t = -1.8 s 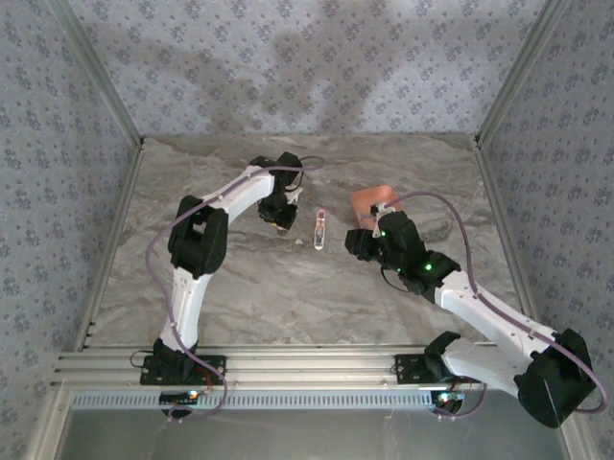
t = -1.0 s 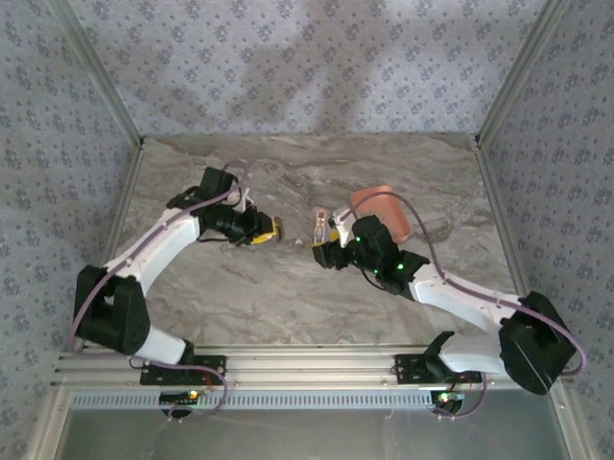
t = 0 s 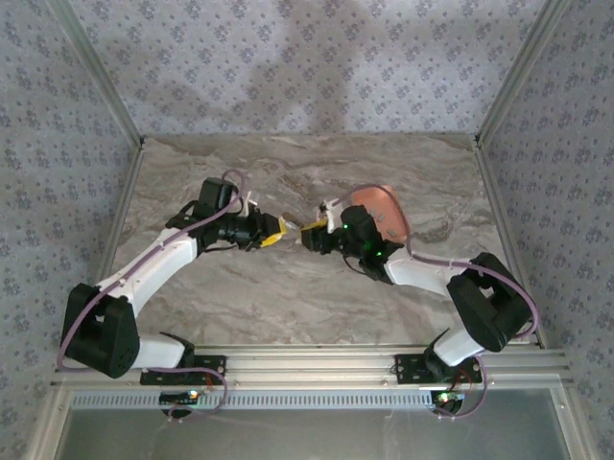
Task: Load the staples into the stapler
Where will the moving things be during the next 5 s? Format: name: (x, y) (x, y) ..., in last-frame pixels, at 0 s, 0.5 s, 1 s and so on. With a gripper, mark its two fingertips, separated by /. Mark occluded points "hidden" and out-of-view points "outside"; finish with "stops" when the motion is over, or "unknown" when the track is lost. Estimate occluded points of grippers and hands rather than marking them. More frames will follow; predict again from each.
grey-beige stapler: (292, 230) (296, 229) (299, 232) (299, 237) (301, 240) (303, 238) (300, 236) (300, 237) (299, 237) (296, 235) (295, 230)
robot's left gripper: (281, 236)/(284, 232) (285, 242)/(288, 238) (286, 248)/(290, 245) (289, 254)/(292, 252) (278, 246)/(292, 241) (272, 234)/(288, 232) (277, 230)/(292, 228) (284, 229)/(294, 228) (288, 227)/(294, 227) (290, 212)/(297, 212) (293, 218)/(301, 218)
robot's right gripper: (301, 231)/(311, 227) (312, 224)/(326, 218) (309, 239)/(318, 221) (298, 246)/(300, 234) (310, 245)/(313, 240) (306, 248)/(310, 246) (298, 246)/(302, 245) (293, 244)/(298, 243) (293, 245)/(298, 244) (319, 233)/(335, 232) (352, 241)/(369, 242)

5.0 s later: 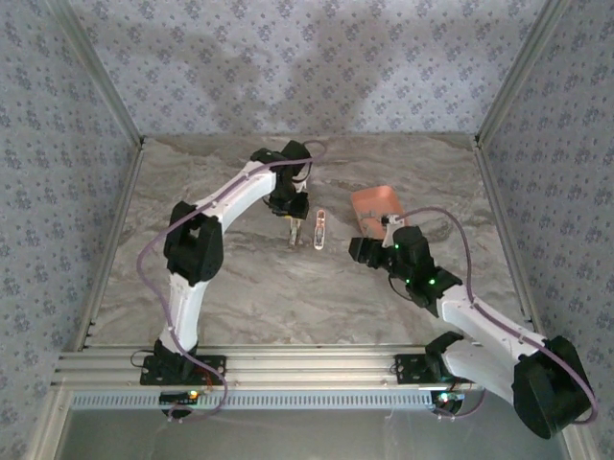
pink tray: (381, 217) (381, 217) (381, 217) (381, 217) (381, 217) (381, 217) (381, 217) (380, 218) (374, 229) (370, 246) (370, 246)
staple strip: (380, 218) (380, 218) (380, 218) (380, 218) (380, 218) hidden hidden hidden hidden hidden (369, 246)
robot's left gripper: (293, 218)/(301, 218) (295, 217)/(303, 218) (295, 221)/(306, 221) (281, 216)/(305, 218) (239, 247)/(271, 239) (231, 255)/(262, 244) (232, 255)/(262, 244) stops
robot's right gripper: (352, 241)/(369, 242) (356, 247)/(373, 249) (357, 247)/(374, 248) (360, 248)/(378, 249) (368, 230)/(388, 233) (361, 221)/(380, 222) (350, 232)/(368, 231) (349, 240)/(364, 239) (346, 260)/(363, 259) (347, 262)/(365, 264) (369, 241)/(381, 245)

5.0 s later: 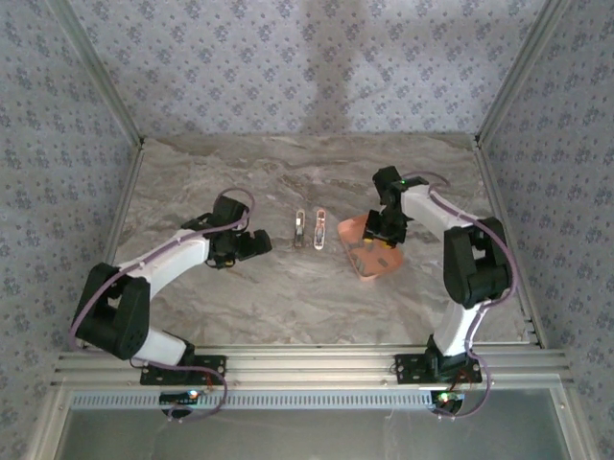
robot's left gripper: (235, 259)/(265, 248) (238, 259)/(268, 248) (239, 259)/(268, 249) (239, 259)/(269, 249) (242, 258)/(271, 247) (284, 238)/(312, 234) (330, 236)/(357, 235) (347, 233)/(373, 230) (337, 225)/(363, 222) (253, 223)/(283, 216) (221, 242)/(251, 234)
robot's right gripper: (369, 241)/(381, 245) (370, 239)/(379, 242) (369, 241)/(376, 244) (371, 242)/(375, 244) (370, 238)/(374, 240) (388, 231)/(391, 232) (406, 244)/(410, 245) (405, 247)/(409, 249) (395, 249)/(399, 251) (353, 242)/(357, 242) (328, 232)/(331, 232)

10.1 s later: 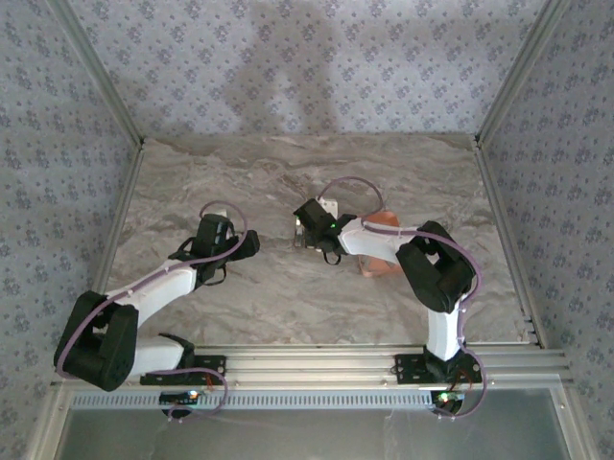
robot's left gripper: (222, 246)/(252, 238) (222, 246)/(252, 238) (222, 246)/(252, 238) (223, 246)/(252, 238) (223, 246)/(253, 239) (225, 240)/(255, 234) (231, 221)/(261, 217) stops
robot's right gripper: (319, 235)/(321, 235) (319, 237)/(322, 237) (318, 238)/(323, 238) (316, 236)/(326, 237) (322, 227)/(332, 228) (323, 228)/(332, 231) (328, 241)/(336, 246) (325, 240)/(332, 246) stops

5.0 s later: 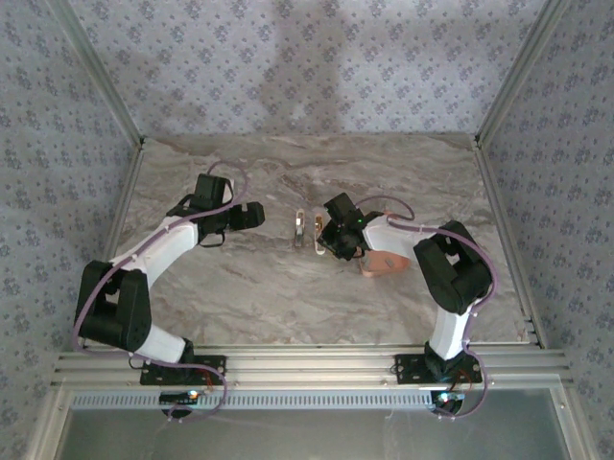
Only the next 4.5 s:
robot's left gripper: (229, 221)/(259, 215) (229, 209)/(259, 203) (236, 195)/(265, 189) (277, 176)/(302, 175) (314, 190)/(331, 193) (318, 203)/(331, 205) (319, 208)/(332, 210) (320, 212)/(332, 214) (323, 216)/(332, 217) (322, 231)/(329, 231)
robot's right gripper: (323, 244)/(330, 249) (325, 237)/(333, 242) (330, 218)/(339, 224) (338, 227)/(345, 236) (328, 241)/(334, 250) (323, 248)/(327, 256) (319, 247)/(323, 255) (322, 248)/(325, 256) (324, 245)/(327, 253) (331, 246)/(334, 254)

